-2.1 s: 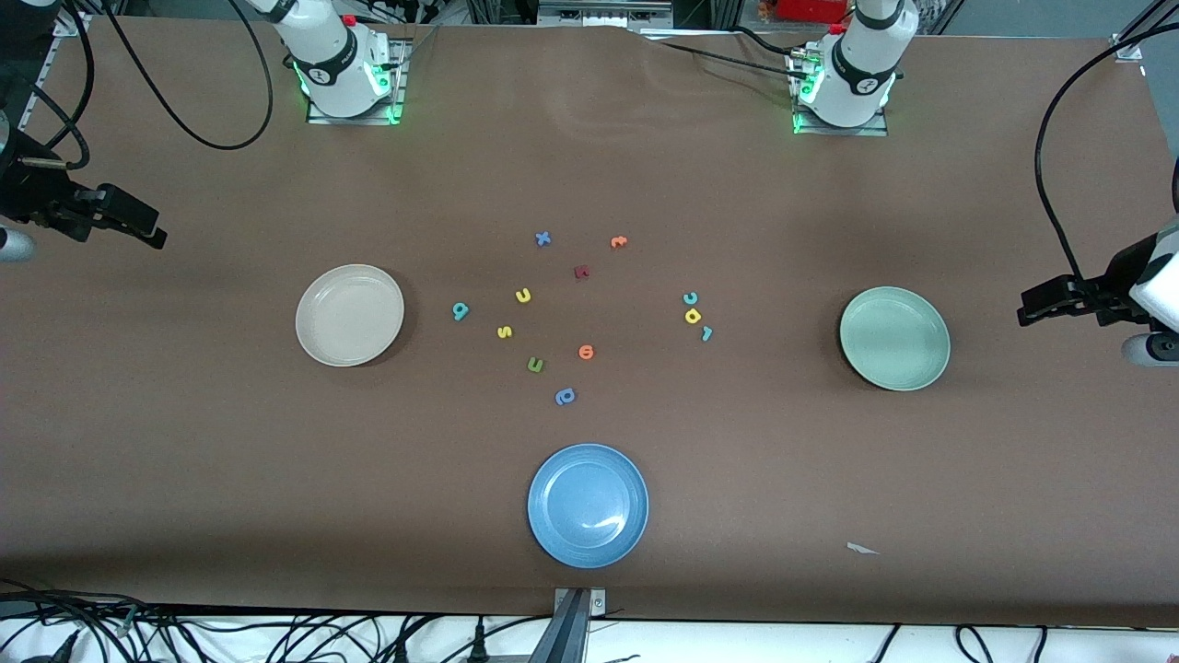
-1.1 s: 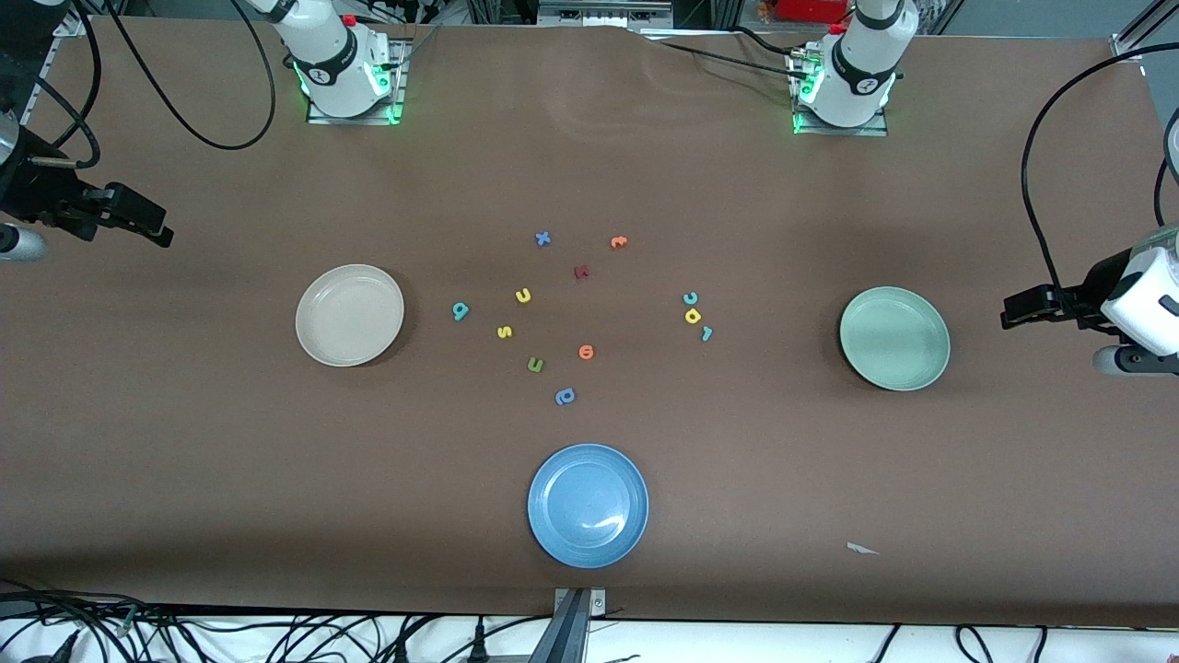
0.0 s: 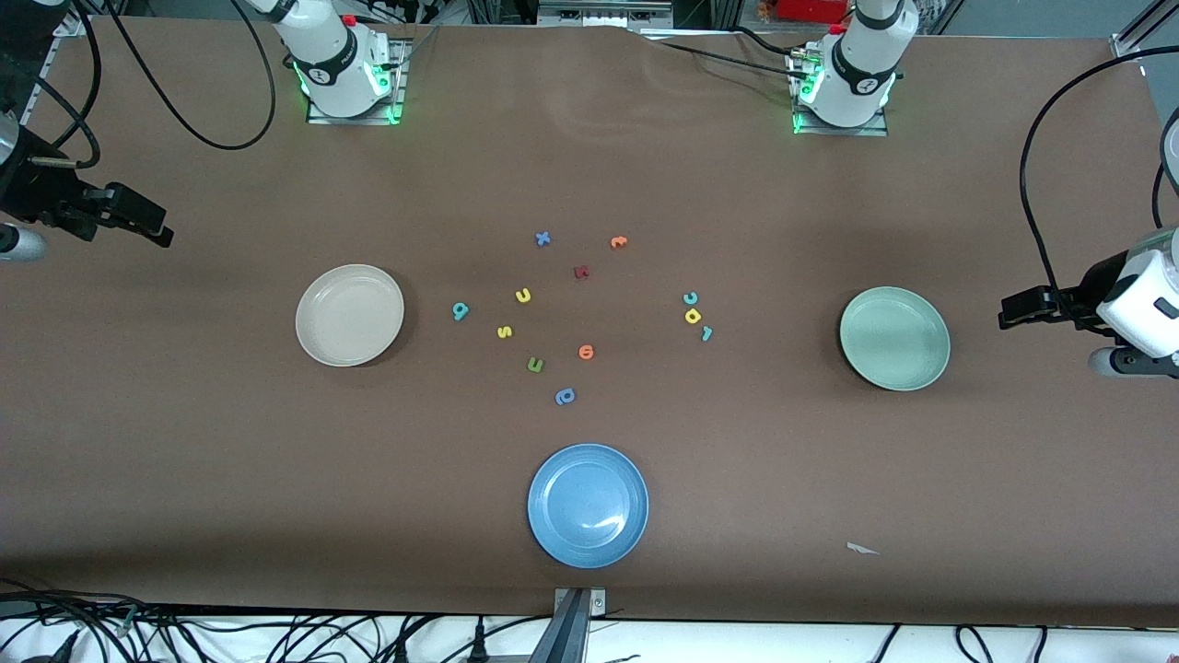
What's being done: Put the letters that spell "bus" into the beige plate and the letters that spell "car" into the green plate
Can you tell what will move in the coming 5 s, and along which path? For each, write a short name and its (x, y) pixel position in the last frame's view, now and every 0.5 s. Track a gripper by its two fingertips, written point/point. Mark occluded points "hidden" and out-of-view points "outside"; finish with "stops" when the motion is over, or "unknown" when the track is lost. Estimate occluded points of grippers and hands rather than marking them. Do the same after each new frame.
robot's right gripper: (97, 235)/(167, 241) (97, 235)/(167, 241) (97, 235)/(167, 241) (97, 235)/(167, 241) (97, 235)/(167, 241) (97, 235)/(167, 241) (97, 235)/(167, 241) (98, 234)/(168, 240) (99, 232)/(169, 238) (165, 222)/(232, 223) (283, 268)/(343, 272)

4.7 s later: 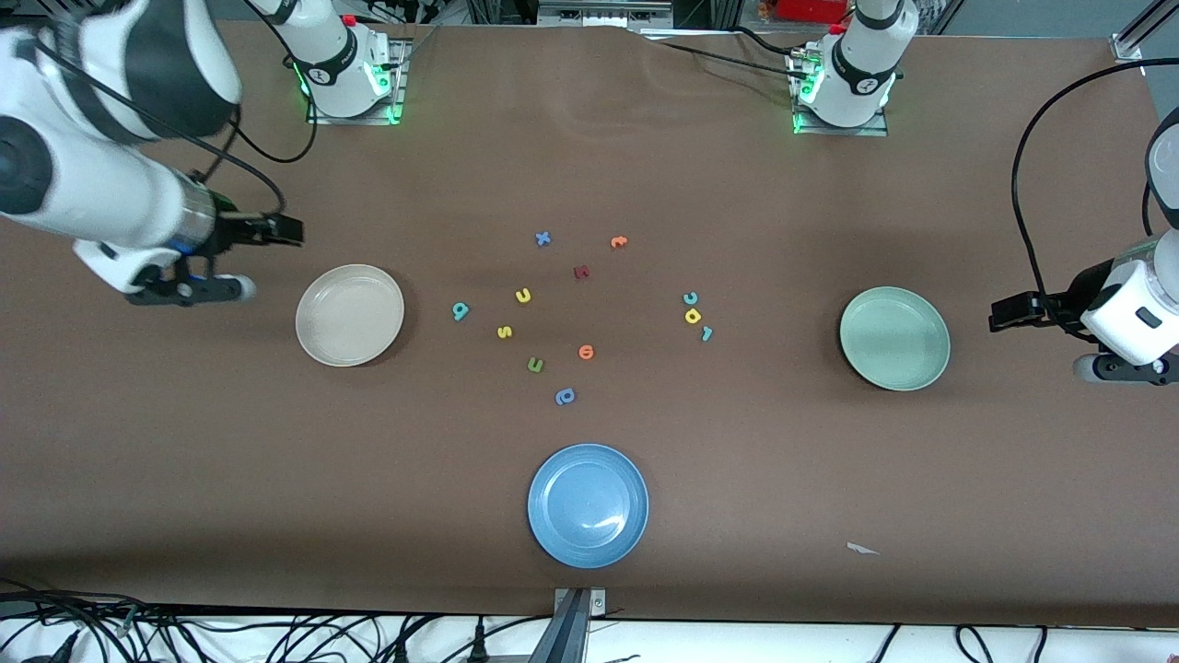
teal letter b: (459, 311) hidden hidden hidden hidden hidden (457, 316) hidden (350, 328) stops
robot's left gripper: (994, 324)/(1062, 325) (993, 324)/(1062, 325) (968, 326)/(1035, 328) (888, 325)/(948, 323) (799, 332)/(851, 317) (720, 315)/(766, 294) (689, 311)/(731, 290) (673, 319)/(712, 298) (672, 301)/(710, 285) stops
robot's right gripper: (229, 242)/(293, 240) (320, 280)/(376, 290) (411, 281)/(451, 308) (441, 292)/(467, 321) (447, 294)/(468, 316) (450, 298)/(468, 318) (456, 306)/(465, 316) (422, 308)/(433, 317) (341, 309)/(358, 319) (377, 292)/(419, 317) (468, 301)/(489, 325)

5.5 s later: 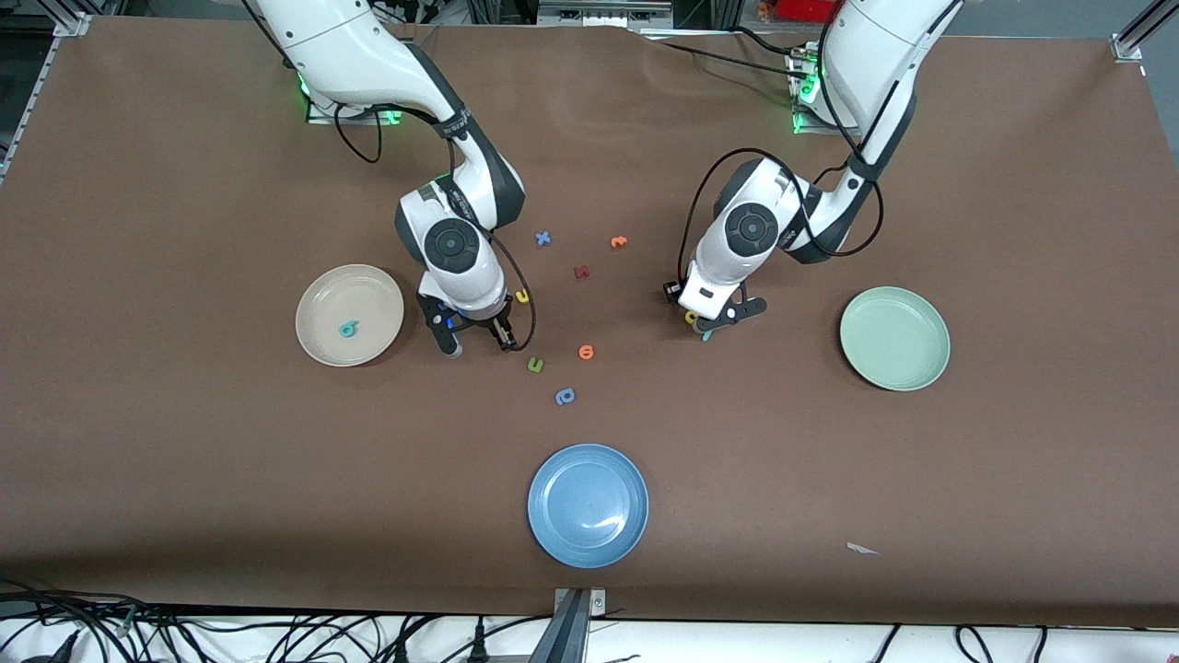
yellow letter s: hidden hidden (501, 331) hidden hidden hidden hidden (363, 315) stops
robot's left gripper: (675, 298)/(701, 289) (681, 297)/(694, 293) (682, 301)/(694, 297) (749, 301)/(762, 297) (867, 312)/(882, 310) (899, 330)/(912, 329) (883, 336)/(917, 333) (805, 324)/(853, 312) (708, 324)/(746, 299) (698, 338)/(727, 307) (680, 327)/(708, 297)
robot's right gripper: (493, 317)/(507, 343) (498, 318)/(509, 340) (503, 325)/(508, 334) (458, 322)/(466, 330) (355, 315)/(365, 321) (337, 297)/(367, 312) (398, 286)/(443, 308) (480, 287)/(517, 308) (505, 298)/(521, 311) (513, 294)/(528, 307) (516, 289)/(531, 303)

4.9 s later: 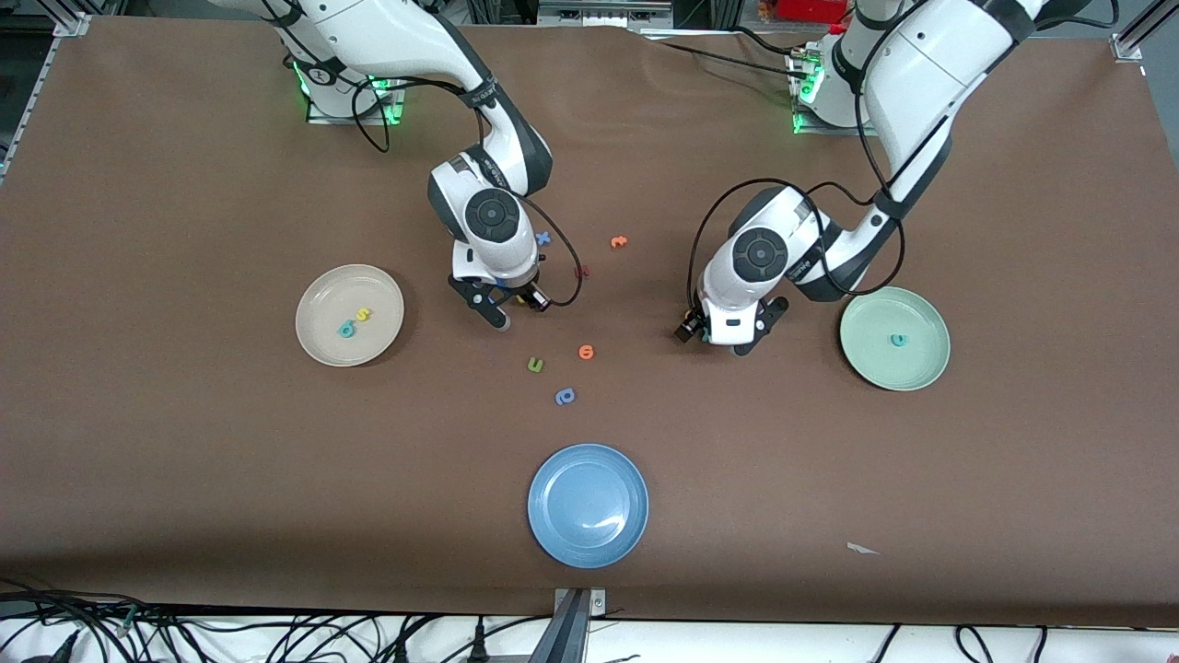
yellow letter u: (523, 295) (523, 295) (523, 295) hidden hidden hidden hidden hidden hidden (370, 298) (370, 298)
robot's left gripper: (685, 330)/(713, 299) (676, 326)/(700, 301) (679, 323)/(691, 311) (688, 323)/(698, 314) (762, 321)/(774, 312) (851, 317)/(865, 311) (894, 318)/(908, 313) (886, 317)/(906, 311) (863, 329)/(910, 314) (782, 333)/(826, 310) (708, 332)/(747, 306)
robot's right gripper: (517, 290)/(532, 304) (514, 288)/(529, 302) (520, 288)/(530, 297) (492, 290)/(502, 298) (492, 290)/(502, 298) (474, 287)/(486, 293) (358, 309)/(372, 313) (355, 305)/(369, 308) (343, 302)/(372, 309) (318, 306)/(372, 320) (268, 306)/(332, 316)

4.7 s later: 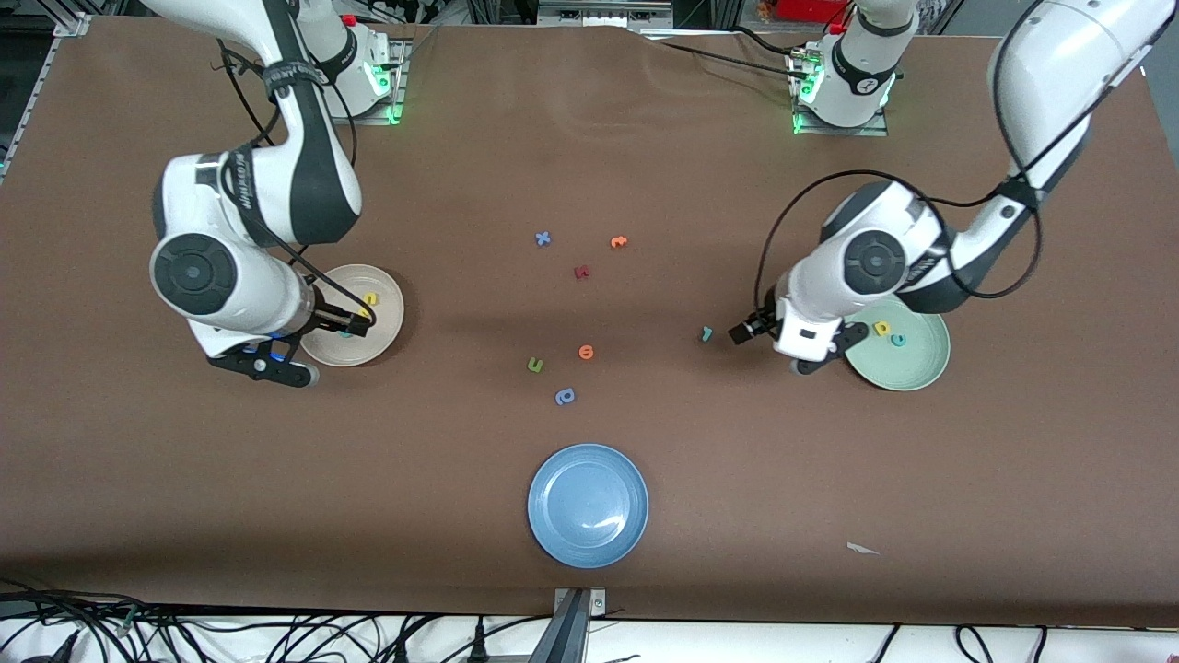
teal letter r: (706, 333) hidden hidden hidden hidden hidden hidden hidden hidden hidden (897, 308)
robot's left gripper: (741, 333)/(783, 308) (693, 336)/(731, 311) (695, 341)/(727, 317) (693, 337)/(720, 317) (695, 336)/(707, 327) (698, 334)/(704, 330) (698, 335)/(704, 330) (745, 339)/(751, 335) (880, 321)/(888, 317) (894, 310)/(906, 304) (898, 329)/(942, 310)
robot's right gripper: (296, 309)/(353, 325) (215, 307)/(284, 313) (126, 308)/(200, 314) (127, 313)/(202, 316) (100, 295)/(171, 296) (69, 239)/(143, 240) (78, 244)/(151, 244) stops

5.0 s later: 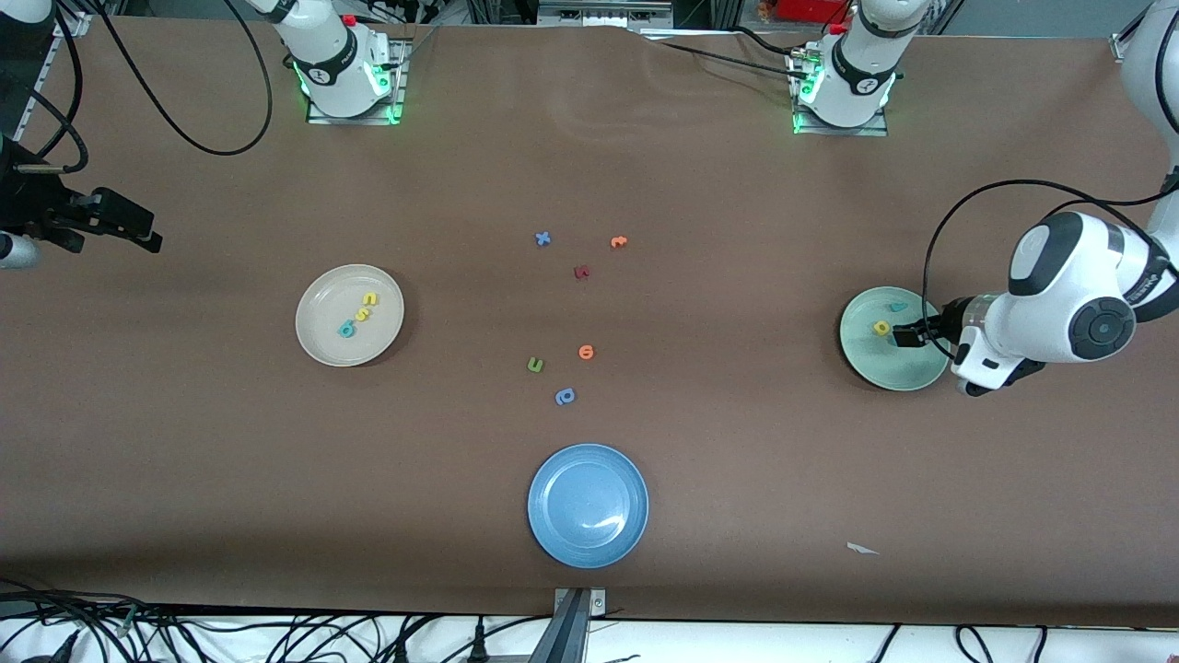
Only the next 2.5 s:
robot's left gripper: (899, 329)/(943, 310) (937, 330)/(993, 314) (977, 313)/(1037, 302) (974, 326)/(1034, 319) (983, 326)/(1043, 324) (995, 323)/(1065, 325)

